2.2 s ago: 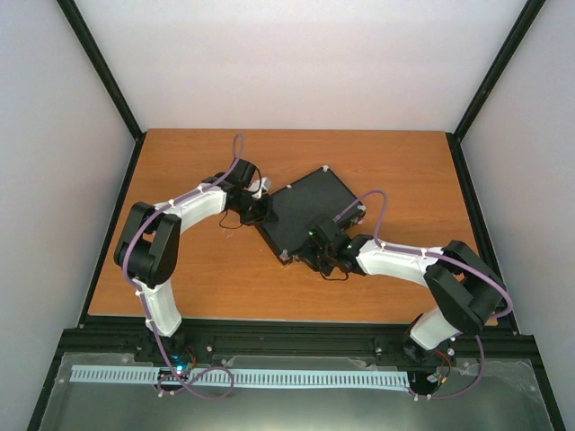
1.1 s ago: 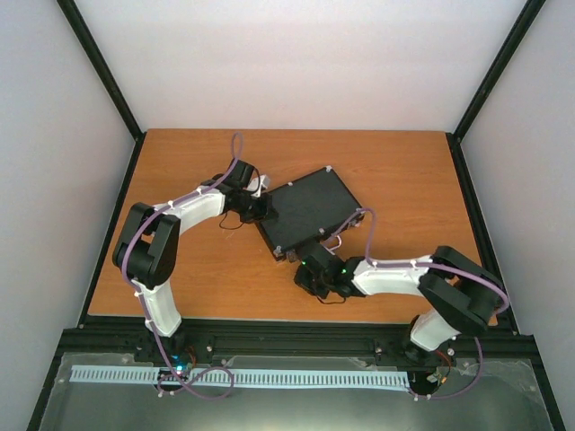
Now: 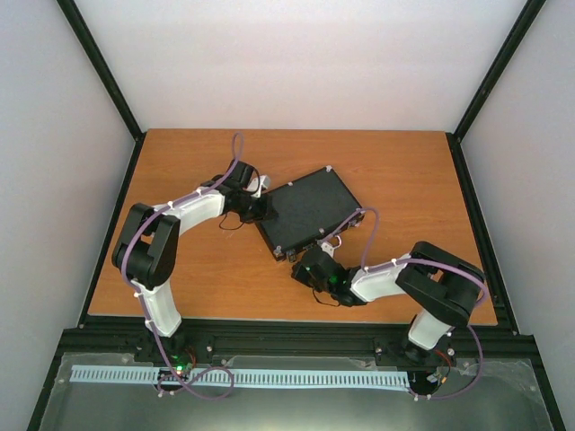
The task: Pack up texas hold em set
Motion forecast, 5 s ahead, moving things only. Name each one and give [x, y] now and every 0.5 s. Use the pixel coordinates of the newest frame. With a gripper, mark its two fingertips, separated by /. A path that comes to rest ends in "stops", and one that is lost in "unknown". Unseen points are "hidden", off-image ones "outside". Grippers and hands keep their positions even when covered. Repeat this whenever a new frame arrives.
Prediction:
robot's left gripper: [277, 219]/[277, 219] [277, 220]/[277, 220] [277, 221]/[277, 221] [278, 220]/[278, 220] [279, 219]/[279, 219] [282, 217]/[282, 217] [279, 214]/[279, 214] [274, 177]/[274, 177] [271, 187]/[271, 187] stops
robot's right gripper: [294, 266]/[294, 266] [294, 263]/[294, 263] [293, 264]/[293, 264] [295, 262]/[296, 262] [292, 262]/[293, 262] [289, 257]/[289, 258] [296, 259]/[296, 259] [307, 263]/[307, 263] [304, 264]/[305, 264] [304, 255]/[304, 255] [302, 257]/[303, 257]

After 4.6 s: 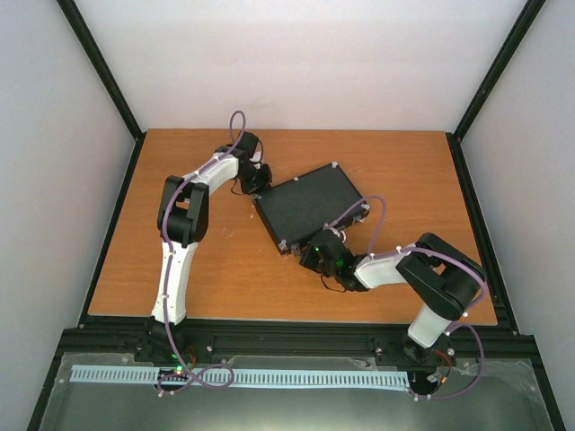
robot's right gripper: [302, 254]/[302, 254] [302, 258]/[303, 258] [299, 260]/[299, 260] [300, 261]/[300, 261] [294, 255]/[294, 255] [291, 253]/[291, 253] [288, 252]/[288, 252] [336, 228]/[336, 228] [362, 218]/[362, 218] [357, 212]/[357, 212] [361, 226]/[361, 227]

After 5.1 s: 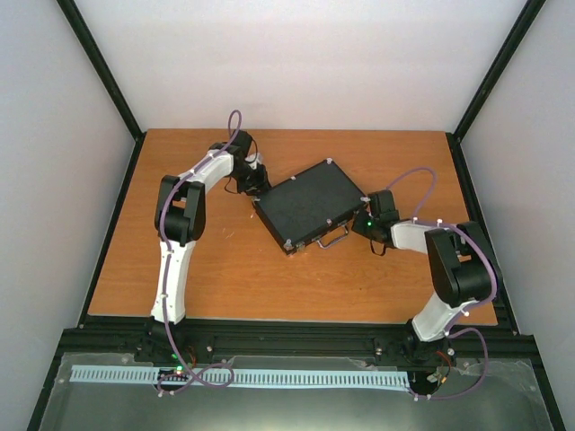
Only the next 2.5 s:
robot's left gripper: [265, 194]/[272, 191] [262, 161]/[271, 158] [276, 169]/[277, 168] [283, 169]/[284, 168] [281, 169]/[283, 167] [250, 166]/[268, 150]
robot's right gripper: [359, 224]/[360, 224] [368, 231]/[368, 231] [362, 219]/[362, 219] [355, 216]/[355, 216] [356, 207]/[356, 208] [366, 205]/[385, 215]

